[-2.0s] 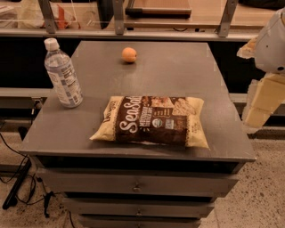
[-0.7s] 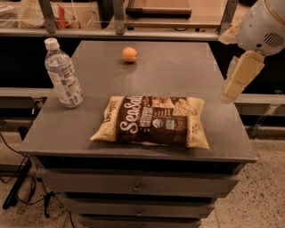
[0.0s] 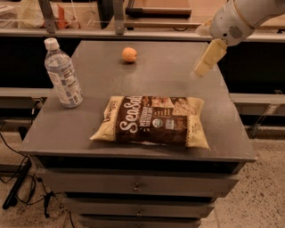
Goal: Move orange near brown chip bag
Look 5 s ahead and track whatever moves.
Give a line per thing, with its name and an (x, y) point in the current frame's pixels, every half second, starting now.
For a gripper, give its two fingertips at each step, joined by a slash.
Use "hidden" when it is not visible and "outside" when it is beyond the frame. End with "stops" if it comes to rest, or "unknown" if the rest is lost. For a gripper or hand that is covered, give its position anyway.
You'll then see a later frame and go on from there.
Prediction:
robot gripper: (193, 77)/(196, 31) (186, 75)/(188, 31) (172, 69)/(175, 27) (161, 65)/(167, 24) (151, 64)/(159, 22) (143, 65)/(154, 23) (135, 66)/(148, 25) (131, 67)/(147, 29) (127, 66)/(145, 31) (124, 66)/(141, 34) (121, 65)/(136, 37)

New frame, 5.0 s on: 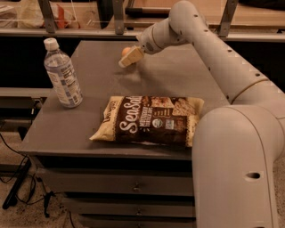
orange: (129, 55) (129, 55) (129, 55) (127, 51) (127, 49) (132, 51) (143, 56) (151, 64) (156, 75) (160, 80) (160, 81)
robot gripper: (121, 65)/(136, 37) (122, 61)/(132, 42) (123, 58)/(127, 48) (122, 54)/(126, 43) (123, 52)/(126, 40) (129, 54)/(130, 42) (141, 59)/(140, 46) (150, 68)/(146, 54) (156, 78)/(151, 65) (160, 83)/(154, 71) (161, 84)/(154, 72)

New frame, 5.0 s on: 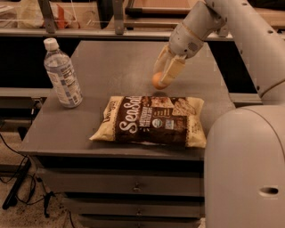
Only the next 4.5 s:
orange: (160, 81) (155, 79) (152, 80) (150, 82) (148, 84) (148, 86) (149, 87) (145, 86) (146, 85) (147, 84)
robot gripper: (161, 84)/(154, 72) (156, 83)/(148, 70) (154, 84)/(144, 71) (152, 86)/(142, 73) (151, 88)/(140, 74) (151, 91)/(140, 77) (152, 92)/(141, 77) (150, 90)/(136, 74) (157, 90)/(133, 66) (163, 90)/(131, 59)

